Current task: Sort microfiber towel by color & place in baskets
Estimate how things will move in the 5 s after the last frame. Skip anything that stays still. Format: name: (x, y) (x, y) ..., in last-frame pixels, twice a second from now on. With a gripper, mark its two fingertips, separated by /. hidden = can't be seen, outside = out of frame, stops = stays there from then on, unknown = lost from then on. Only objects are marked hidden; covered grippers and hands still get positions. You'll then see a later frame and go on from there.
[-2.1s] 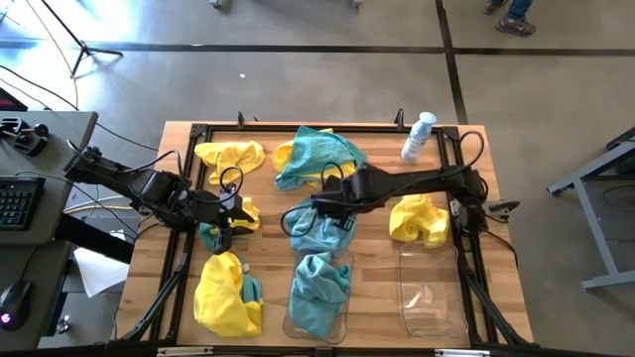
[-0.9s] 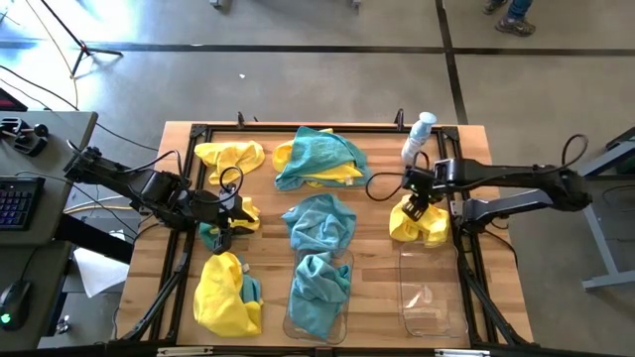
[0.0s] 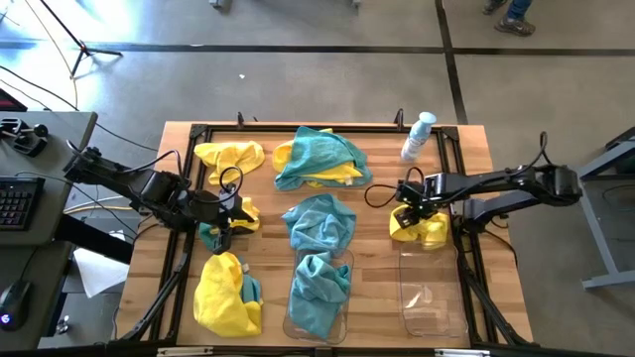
yellow microfiber towel: (419, 221) (407, 216) (397, 206) (420, 275) (426, 288) stops
robot's left gripper: (254, 222)/(254, 231) (254, 222)/(254, 231) (254, 222)/(254, 231) (256, 223)/(255, 231) (256, 222)/(255, 231) (256, 222)/(255, 231) (256, 221)/(256, 230) (256, 221)/(256, 230) (270, 212)/(271, 221) (307, 205)/(311, 214) (327, 202)/(334, 206)
robot's right gripper: (410, 222)/(417, 219) (401, 203)/(402, 203) (394, 201)/(394, 201) (419, 266)/(419, 266) (421, 286)/(421, 286) (420, 287)/(421, 282) (425, 290)/(428, 277) (420, 261)/(421, 259) (413, 236)/(413, 236) (410, 218)/(410, 217) (410, 218)/(410, 218)

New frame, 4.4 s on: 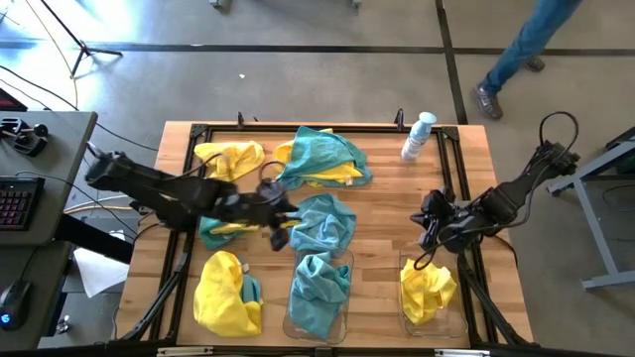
teal microfiber towel: (320, 222) (320, 223) (320, 223) (317, 222) (313, 221) (313, 224) (322, 286) (306, 338) (308, 311) (311, 311) (313, 303)
robot's left gripper: (300, 209)/(303, 218) (326, 198)/(332, 203) (322, 219)/(329, 222) (318, 224)/(322, 228) (316, 216)/(316, 216) (309, 211)/(310, 211) (316, 275)/(316, 275) (302, 324)/(302, 324) (300, 298)/(300, 298) (322, 317)/(322, 317) (319, 307)/(319, 307)
robot's right gripper: (410, 219)/(411, 218) (410, 218)/(410, 218) (410, 218)/(410, 218) (409, 219)/(410, 218) (409, 219)/(409, 219) (408, 220)/(409, 219) (407, 221)/(407, 220) (398, 227)/(398, 227) (393, 232)/(394, 232) stops

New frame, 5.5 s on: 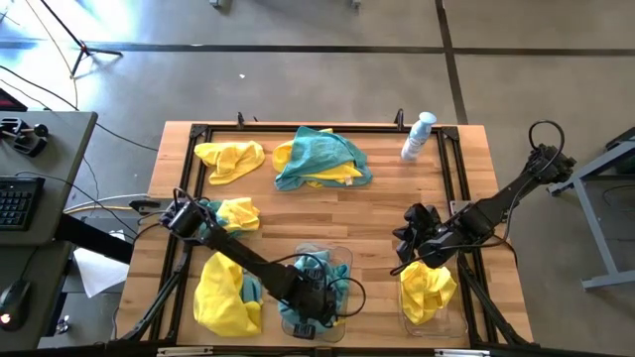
robot's left gripper: (320, 307)/(319, 309) (320, 304)/(319, 312) (323, 297)/(321, 306) (305, 286)/(303, 294) (302, 288)/(301, 296) (304, 284)/(304, 292) (309, 263)/(311, 271) (286, 221)/(288, 229) (252, 182)/(255, 186) (228, 155)/(234, 159) (225, 155)/(231, 158)
robot's right gripper: (393, 234)/(393, 233) (393, 234)/(393, 233) (393, 233)/(394, 233) (394, 233)/(394, 233) (394, 233)/(394, 233) (394, 233)/(394, 233) (388, 228)/(388, 227) (380, 217)/(380, 216) (378, 208)/(378, 208) (376, 188)/(376, 187) (374, 184)/(375, 183)

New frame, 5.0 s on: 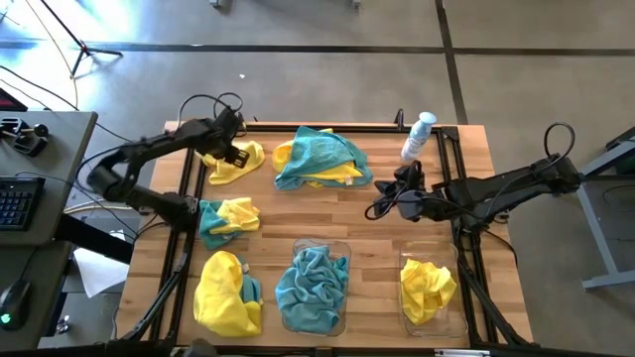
yellow microfiber towel: (230, 160) (237, 166) (244, 172) (277, 164) (323, 182) (350, 187) (359, 185) (369, 199) (397, 233) (423, 266) (434, 280)
robot's left gripper: (225, 155)/(231, 158) (225, 164)/(231, 168) (245, 172)/(245, 173) (270, 157)/(270, 157) (314, 181)/(314, 181) (346, 188)/(346, 188) (359, 184)/(359, 184) (347, 185)/(350, 192) (341, 203)/(343, 211) (343, 212)/(345, 219) (343, 217)/(345, 224)
robot's right gripper: (374, 184)/(375, 183) (373, 183)/(374, 183) (370, 195)/(370, 194) (362, 188)/(363, 186) (349, 186)/(354, 169) (348, 193)/(353, 175) (347, 197)/(350, 185) (354, 193)/(354, 192) (393, 227)/(393, 227) (422, 263)/(422, 263) (420, 273)/(420, 272)

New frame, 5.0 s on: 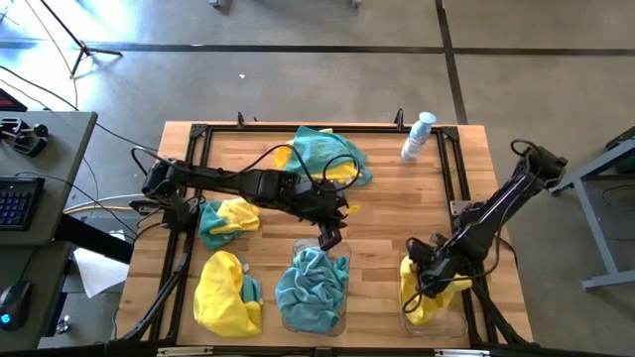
yellow microfiber towel: (434, 280) (434, 281) (434, 282) (434, 283) (434, 285) (435, 289) (432, 290) (429, 286) (428, 288) (428, 291) (429, 293)
robot's left gripper: (343, 217)/(345, 224) (343, 215)/(345, 222) (343, 216)/(345, 223) (341, 220)/(343, 227) (340, 221)/(343, 228) (339, 223)/(341, 230) (336, 225)/(338, 232) (336, 226)/(338, 233) (336, 226)/(338, 234) (334, 229)/(336, 237) (299, 215)/(300, 223)
robot's right gripper: (420, 273)/(420, 272) (421, 278)/(424, 270) (425, 278)/(428, 270) (427, 278)/(430, 270) (427, 285)/(431, 277) (428, 286)/(432, 278) (435, 281)/(441, 272) (429, 281)/(434, 274) (420, 293)/(422, 288) (423, 297)/(426, 292) (426, 281)/(429, 278)

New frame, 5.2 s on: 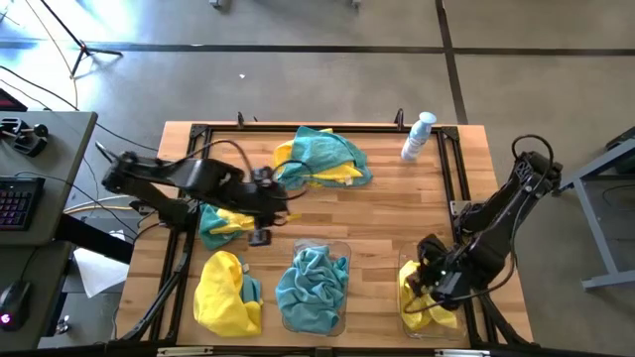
yellow microfiber towel: (224, 294) (224, 294) (224, 294) (224, 294) (224, 294) (224, 294) (224, 294) (224, 294) (224, 293) (236, 261) (250, 226)
teal microfiber towel: (237, 291) (237, 291) (237, 291) (237, 291) (237, 291) (237, 291) (237, 291) (237, 291) (237, 290) (237, 283) (238, 276)
robot's left gripper: (281, 208)/(281, 216) (245, 214)/(245, 215) (240, 216)/(240, 216) (246, 219)/(247, 221) (263, 225)/(266, 227) (252, 249)/(252, 249) (238, 271)/(240, 271) (217, 273)/(227, 274) (221, 280)/(222, 280) (222, 248)/(222, 248) (258, 202)/(258, 202)
robot's right gripper: (415, 273)/(419, 270) (379, 248)/(379, 248) (368, 223)/(368, 223) (375, 225)/(375, 225) (382, 220)/(382, 220) (393, 204)/(393, 204) (396, 202)/(396, 202) (396, 203)/(396, 203) (387, 200)/(387, 200) (382, 198)/(382, 198) (343, 206)/(343, 201)

